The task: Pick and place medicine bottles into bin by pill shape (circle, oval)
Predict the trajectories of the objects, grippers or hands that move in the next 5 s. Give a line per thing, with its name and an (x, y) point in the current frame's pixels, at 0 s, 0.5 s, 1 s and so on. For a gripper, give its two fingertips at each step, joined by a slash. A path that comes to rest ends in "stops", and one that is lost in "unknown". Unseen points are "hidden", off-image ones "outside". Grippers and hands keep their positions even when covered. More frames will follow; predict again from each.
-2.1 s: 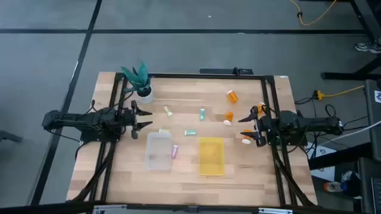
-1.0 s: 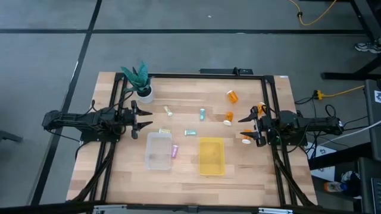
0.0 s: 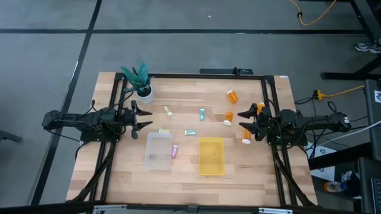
orange pill bottle with white cap: (232, 96) (232, 96) (232, 96) (232, 96) (232, 96) (232, 96) (232, 96) (231, 97) (223, 99) (216, 127) (213, 142)
robot's right gripper: (239, 122)/(237, 114) (227, 121)/(226, 110) (221, 116)/(225, 108) (237, 108)/(245, 106) (234, 100)/(243, 99) (230, 98)/(238, 95) (229, 100)/(237, 96) (230, 99)/(236, 97) (220, 101)/(225, 97) (213, 135)/(215, 129) (211, 149)/(212, 142)

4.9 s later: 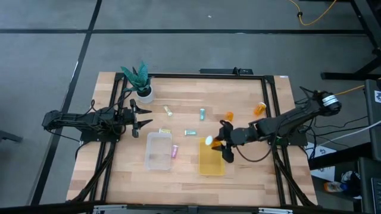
orange pill bottle with white cap: (213, 142) (213, 142) (212, 141) (210, 146) (208, 151) (210, 151) (212, 151) (212, 148) stops
robot's right gripper: (212, 148)/(213, 141) (211, 149)/(212, 142) (211, 148)/(212, 141) (210, 148)/(212, 141) (210, 148)/(212, 141) (210, 148)/(212, 141) (210, 148)/(212, 141) (210, 123)/(215, 115) (222, 97)/(230, 93) (243, 104)/(252, 104) (246, 107)/(255, 107)

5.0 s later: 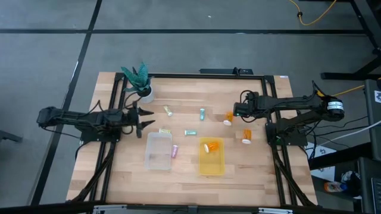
orange pill bottle with white cap: hidden hidden (260, 109) (260, 109) (260, 110) (260, 110) (260, 110) hidden hidden hidden (210, 151)
robot's right gripper: (246, 107)/(255, 107) (249, 112)/(258, 112) (254, 107)/(263, 109) (255, 111)/(264, 113) (256, 110)/(263, 113) (256, 110)/(263, 113) (254, 109)/(260, 111) (230, 103)/(236, 102) (213, 129)/(216, 125) (215, 147)/(216, 141) (214, 148)/(215, 141)

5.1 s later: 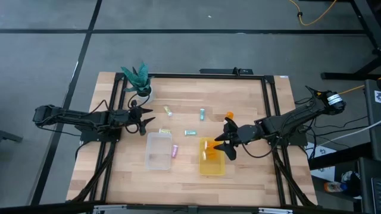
orange pill bottle with white cap: (247, 136) (247, 136) (247, 136) (247, 136) hidden hidden hidden (224, 121) (213, 144) (210, 150) (207, 169)
robot's right gripper: (214, 148)/(215, 141) (213, 139)/(216, 132) (225, 125)/(232, 124) (241, 128)/(250, 129) (244, 133)/(253, 135) (245, 137)/(253, 139) (243, 133)/(250, 133) (225, 125)/(232, 123) (207, 154)/(209, 148) (209, 159)/(211, 153) (208, 160)/(211, 153)

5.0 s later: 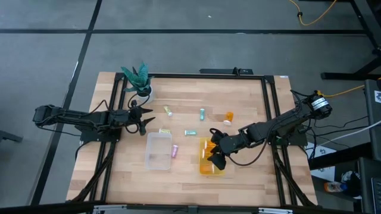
robot's right gripper: (208, 160)/(211, 153) (205, 141)/(210, 135) (209, 111)/(217, 109) (220, 115)/(229, 115) (223, 112)/(232, 113) (231, 119)/(240, 120) (234, 120)/(242, 122) (233, 123)/(242, 125) (232, 122)/(239, 123) (227, 120)/(234, 119) (207, 122)/(213, 118)

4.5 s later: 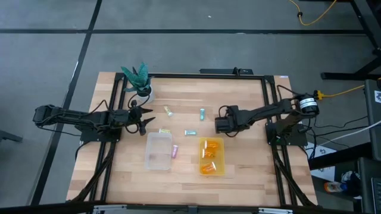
orange pill bottle with white cap: hidden hidden hidden (209, 147) (207, 152) (207, 161) stops
robot's right gripper: (227, 120)/(234, 119) (207, 122)/(213, 118) (205, 149)/(208, 143) (207, 156)/(210, 150) (206, 155)/(211, 148) (203, 145)/(208, 137) (201, 116)/(209, 110) (199, 108)/(207, 105) (200, 116)/(208, 113) (203, 113)/(209, 110) (202, 111)/(205, 110)

